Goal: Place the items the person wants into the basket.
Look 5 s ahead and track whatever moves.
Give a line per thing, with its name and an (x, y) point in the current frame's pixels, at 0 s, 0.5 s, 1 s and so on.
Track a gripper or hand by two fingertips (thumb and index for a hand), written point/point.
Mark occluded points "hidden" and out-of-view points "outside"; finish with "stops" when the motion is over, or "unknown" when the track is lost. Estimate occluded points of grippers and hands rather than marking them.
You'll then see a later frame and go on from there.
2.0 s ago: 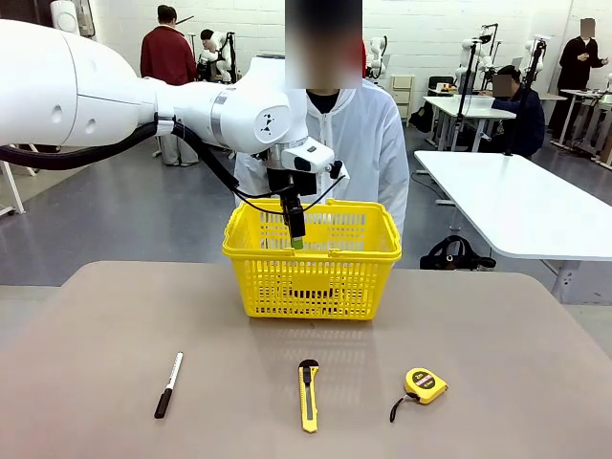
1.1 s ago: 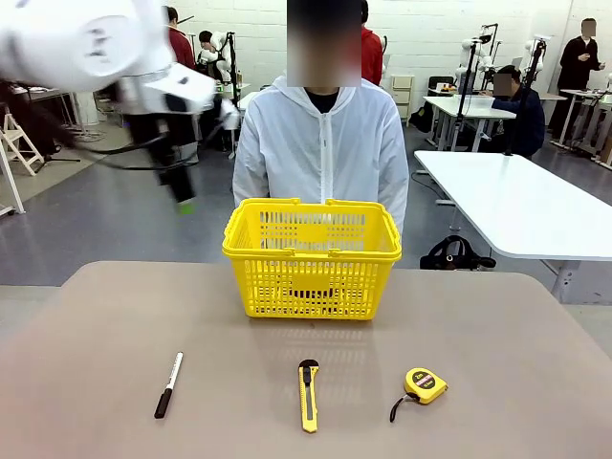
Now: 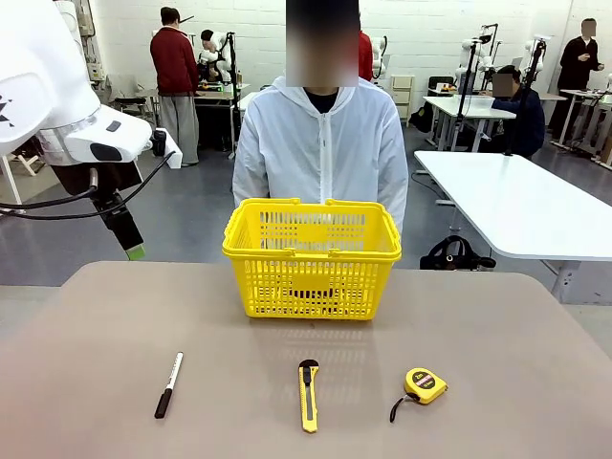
person's hand: outside outside outside outside outside (353, 194)/(352, 202) (375, 200)/(389, 204) (406, 242)/(419, 259) (417, 268)/(424, 295) (418, 269)/(427, 297) (419, 270)/(429, 299)
robot's left gripper: (138, 256)/(120, 224) (137, 255)/(120, 224) (19, 214)/(31, 189) outside outside stops

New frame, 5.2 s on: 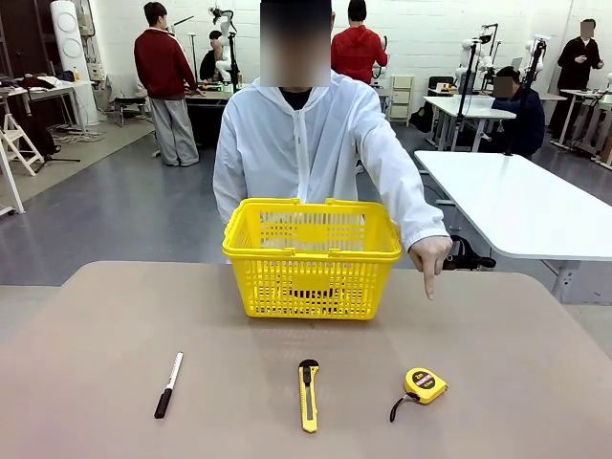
person's hand: (420, 271)/(430, 299) (423, 271)/(433, 298) (420, 271)/(429, 298) (418, 272)/(429, 300) (418, 274)/(428, 301) (418, 274)/(427, 302) (417, 276)/(427, 303) (416, 276)/(426, 302) (412, 264)/(422, 287) outside outside
robot's right gripper: outside outside (556, 299)/(495, 298) (500, 312)/(447, 305) (501, 310)/(447, 303) (490, 320)/(436, 311) (465, 363)/(412, 352) (461, 378)/(410, 375) (448, 376)/(403, 379) (448, 383)/(403, 388) (431, 390)/(423, 392)

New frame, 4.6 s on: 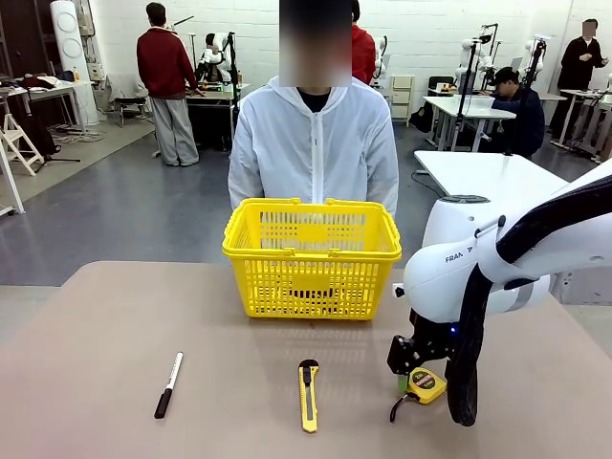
yellow tape measure: (425, 386) (430, 386) (431, 348) (431, 310) (431, 273) (391, 253) (351, 234) (335, 232) (335, 242) (335, 250) hidden
robot's right gripper: (448, 383)/(404, 388) (431, 390)/(423, 392) (443, 385)/(416, 389) (461, 324)/(426, 324) (450, 272)/(411, 272) (388, 206)/(354, 208) (347, 217)/(321, 220) (342, 248)/(319, 253) (342, 246)/(319, 252) (347, 244)/(316, 251) (349, 239)/(316, 248)

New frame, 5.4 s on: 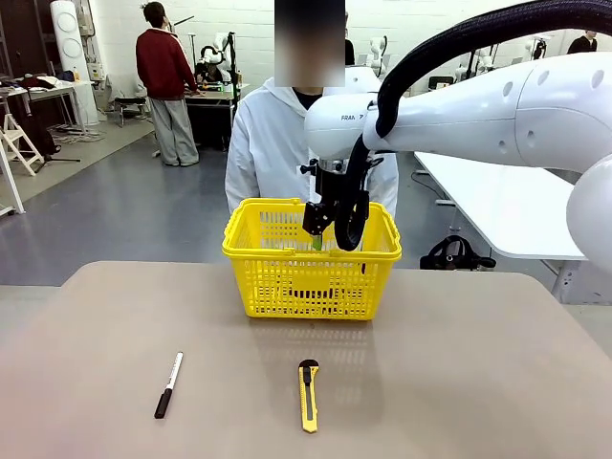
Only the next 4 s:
robot's right gripper: (352, 239)/(319, 248) (431, 208)/(389, 217) (556, 274)/(507, 282) (564, 283)/(516, 291) (577, 264)/(531, 273) outside outside outside outside

